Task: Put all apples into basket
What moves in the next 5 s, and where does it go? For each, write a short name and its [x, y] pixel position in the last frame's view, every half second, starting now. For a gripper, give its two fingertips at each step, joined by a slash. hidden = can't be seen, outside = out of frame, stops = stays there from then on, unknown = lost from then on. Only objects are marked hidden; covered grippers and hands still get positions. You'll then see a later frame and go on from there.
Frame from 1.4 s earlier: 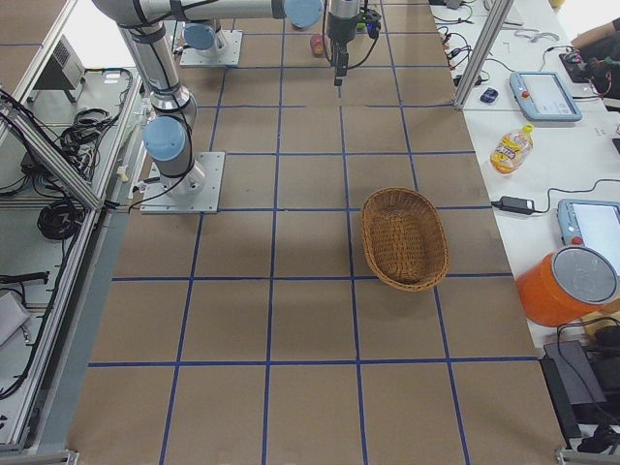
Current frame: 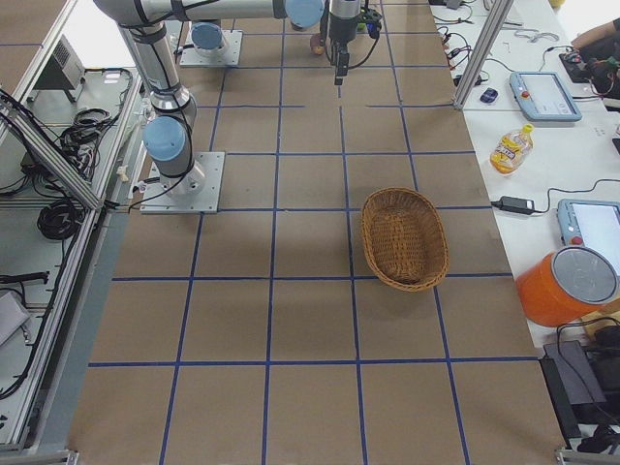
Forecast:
red-yellow apple: [319, 44] hidden hidden hidden [336, 104] [339, 105] [342, 105] [343, 105] [343, 105] [343, 105] [362, 118]
robot's left gripper: [320, 34]/[320, 46] [324, 34]/[323, 42] [335, 49]/[333, 55] [338, 80]/[336, 86] [339, 93]/[338, 100] [342, 59]/[342, 68] [328, 10]/[328, 22] outside/[313, 4] [303, 3]/[303, 13] [298, 11]/[297, 21] [300, 10]/[299, 18]
robot's right gripper: [334, 66]/[338, 84] [333, 66]/[337, 85] [332, 68]/[335, 87] [333, 67]/[336, 86] [338, 73]/[342, 92] [343, 103]/[346, 121] [340, 97]/[340, 114] [347, 86]/[346, 101] [346, 92]/[345, 106] [346, 100]/[345, 112] [365, 101]/[364, 112]

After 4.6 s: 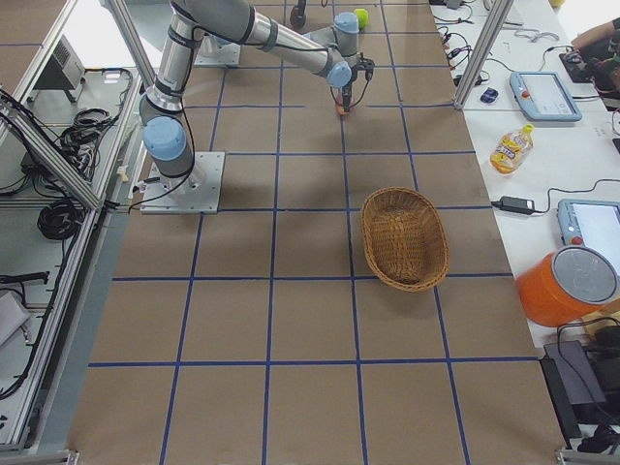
red-yellow apple: [343, 105] [368, 123] [388, 146] [399, 180] [400, 203] stops
dark red apple: [298, 17] [311, 14] [323, 18] [335, 40] [335, 86] [337, 100] [339, 105] [339, 105] [339, 105] [343, 104] [350, 103]
robot's left gripper: [297, 12]/[297, 21] [304, 8]/[304, 16] [329, 15]/[329, 24] [338, 59]/[339, 66] [337, 86]/[336, 94] [340, 87]/[340, 97] [345, 48]/[346, 59] [349, 7]/[349, 18] outside/[354, 9] [361, 9]/[359, 19] [359, 15]/[358, 24]
robot's right gripper: [347, 100]/[347, 110] [373, 108]/[373, 119] [397, 156]/[400, 170] [404, 190]/[408, 206] [402, 189]/[408, 211] [399, 164]/[405, 186] [380, 113]/[378, 132] [357, 83]/[351, 99] [345, 85]/[340, 101] [341, 95]/[337, 111] [341, 98]/[338, 111]

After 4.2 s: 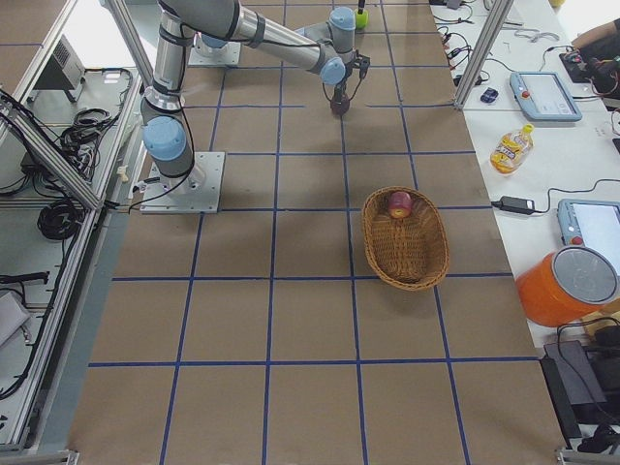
dark red apple: [339, 105] [346, 104] [353, 103] [364, 110] [389, 151] [399, 183] [394, 208] [389, 232] stops
green apple: [359, 18] [358, 18] [357, 18] [355, 25] [349, 64] [344, 86] [342, 94] [339, 102] stops
robot's left gripper: [360, 1]/[358, 13] [360, 13]/[359, 23] [357, 14]/[356, 23] [353, 23]/[354, 32] [346, 64]/[349, 74] [339, 91]/[344, 102] [344, 83]/[348, 96] [352, 45]/[353, 57] outside/[347, 9] outside outside
robot's right gripper: [342, 90]/[338, 106] [341, 97]/[337, 113] [343, 96]/[340, 109] [366, 102]/[364, 116] [394, 146]/[397, 162] [407, 186]/[415, 203] [400, 211]/[407, 230] [397, 202]/[405, 224] [391, 140]/[399, 159] [364, 91]/[364, 106] [348, 82]/[346, 97]

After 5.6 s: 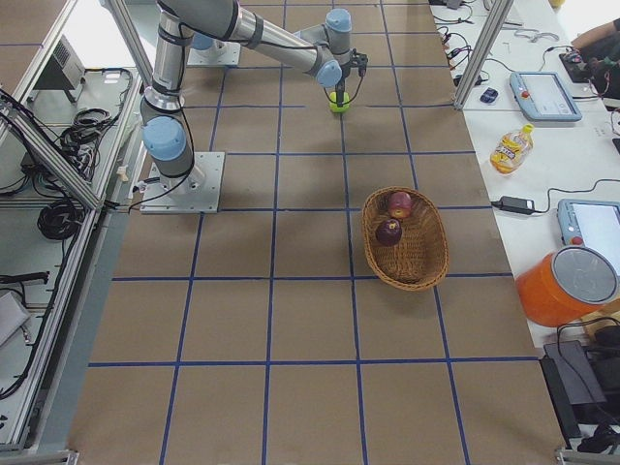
green apple: [339, 102] [340, 100] [349, 105] [374, 126] [396, 171] [415, 229] [414, 241] [412, 251] [410, 261] stops
robot's right gripper: [340, 90]/[339, 106] [339, 93]/[339, 109] [347, 90]/[348, 105] [375, 108]/[375, 124] [397, 168]/[403, 186] [415, 217]/[424, 239] [408, 236]/[417, 261] [404, 216]/[414, 243] [382, 144]/[388, 168] [349, 93]/[348, 112] [347, 72]/[347, 89]

